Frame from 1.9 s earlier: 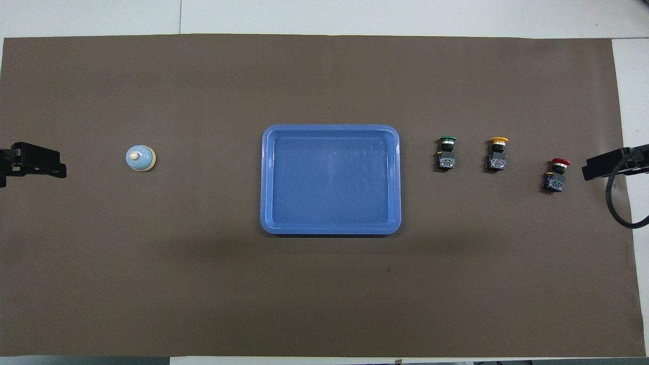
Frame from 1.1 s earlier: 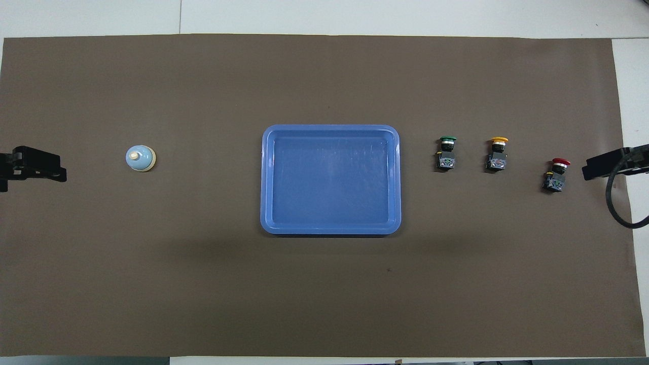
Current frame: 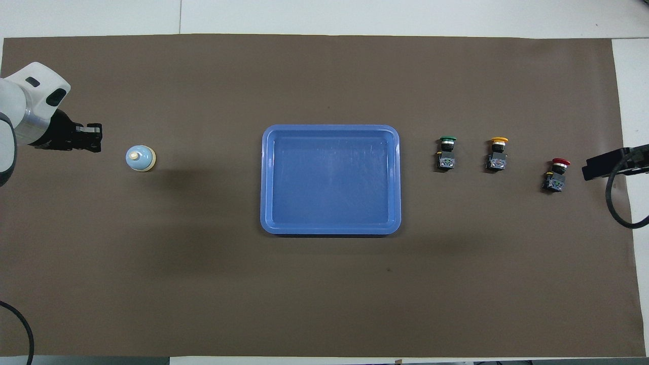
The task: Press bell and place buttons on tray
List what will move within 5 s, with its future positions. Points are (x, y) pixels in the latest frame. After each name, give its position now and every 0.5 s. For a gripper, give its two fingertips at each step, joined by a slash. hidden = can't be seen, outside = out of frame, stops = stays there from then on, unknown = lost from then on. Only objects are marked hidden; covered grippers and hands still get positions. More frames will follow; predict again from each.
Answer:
robot's left gripper: (98, 142)/(97, 142) (115, 145)/(114, 145) (118, 143)/(118, 144) (128, 149)/(127, 149) (131, 147)/(131, 147) (78, 136)/(63, 139) (49, 159)/outside (54, 162)/outside stops
robot's right gripper: (646, 166)/(589, 173) (646, 166)/(589, 173) (646, 166)/(589, 173) (646, 166)/(589, 173) (646, 166)/(589, 173) (646, 166)/(589, 173) (646, 166)/(589, 173) (646, 166)/(589, 173) (646, 166)/(589, 173) (646, 165)/(589, 172) (578, 159)/(526, 162)

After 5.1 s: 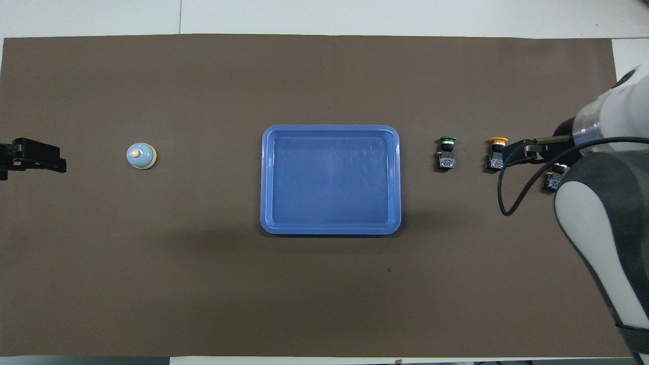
green push button: (446, 154) (446, 154) (446, 154) (446, 154) (444, 153) (446, 147) (405, 144) (374, 168) (371, 176) stops
robot's right gripper: (559, 158)/(509, 160) (494, 148)/(453, 150) (470, 152)/(434, 152) (462, 153)/(428, 153) (449, 155)/(433, 155) (450, 151)/(435, 151) (412, 148)/(396, 147) (378, 167)/(363, 167) (376, 180)/(361, 180) (386, 178)/(356, 178) (447, 155)/(407, 150)

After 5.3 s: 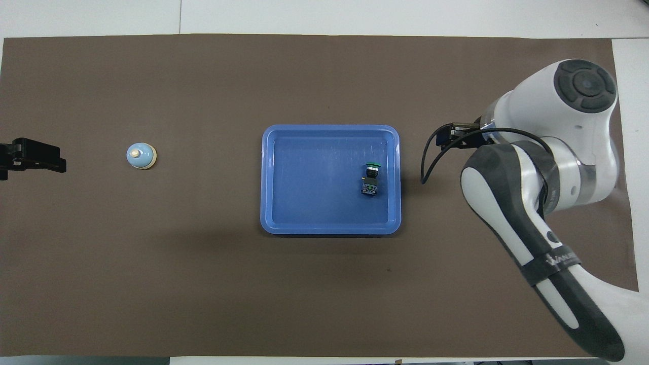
yellow push button: hidden (498, 154) (498, 154) (495, 154) (492, 151) (442, 138) (386, 152) (332, 171) (333, 179) stops
robot's right gripper: (494, 149)/(453, 144) (527, 156)/(489, 150) (509, 152)/(476, 147) (497, 151)/(484, 149) (494, 149)/(482, 147) (450, 132)/(437, 129) (373, 149)/(360, 146) (340, 164)/(327, 162) (341, 174)/(329, 171) (357, 171)/(322, 162) (430, 150)/(390, 137)

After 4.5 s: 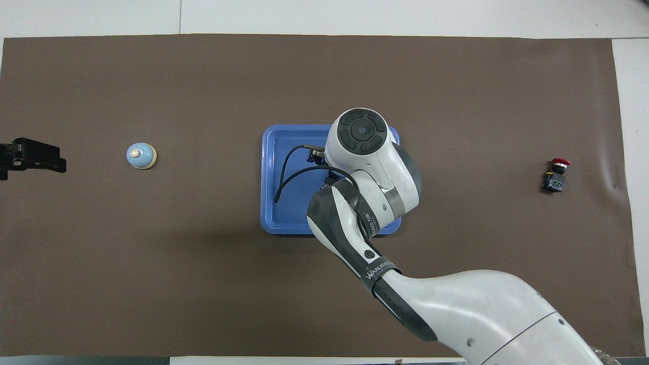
red push button: (557, 175) (557, 175) (557, 175) (557, 175) (557, 175) (556, 175) (552, 173) (521, 163) (467, 145) hidden hidden
robot's right gripper: (357, 171)/(322, 161) (433, 150)/(393, 137) (527, 146)/(485, 139) (571, 158)/(532, 154) (579, 174)/(542, 169) (565, 183)/(535, 177) (556, 181)/(541, 177) (542, 168)/(526, 165) (462, 156)/(445, 151) (373, 168)/(356, 164) (314, 186)/(298, 183)

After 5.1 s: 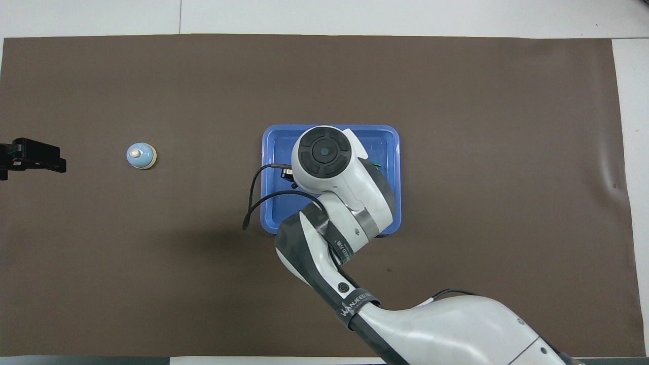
robot's left gripper: (54, 162)/outside (54, 162)/outside (54, 162)/outside (54, 162)/outside (54, 162)/outside (54, 162)/outside (54, 163)/outside (65, 156)/(36, 160) (102, 135)/(102, 135) (119, 139)/(119, 139) (124, 143)/(124, 143)
robot's right gripper: (311, 188)/(296, 185) (308, 198)/(293, 196) (314, 206)/(282, 203) (335, 187)/(296, 180) (450, 148)/(406, 140) (544, 137)/(496, 136) (619, 157)/(565, 162) (646, 162)/(587, 167) (646, 162)/(587, 167) (641, 164)/(583, 170) (641, 164)/(583, 170)

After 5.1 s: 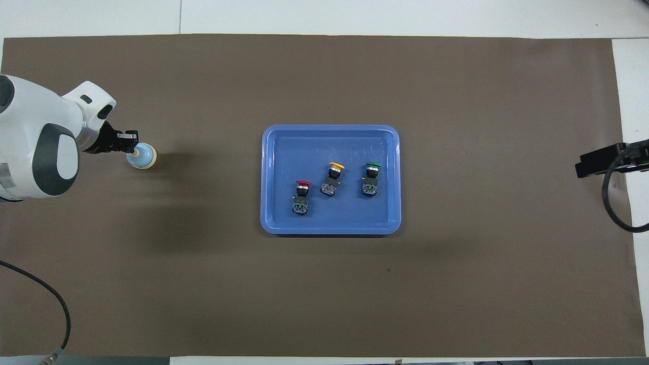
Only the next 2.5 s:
robot's left gripper: (127, 144)/(126, 144) (121, 142)/(121, 142) (65, 141)/(51, 143) (43, 168)/outside (50, 170)/outside (56, 177)/(3, 186)

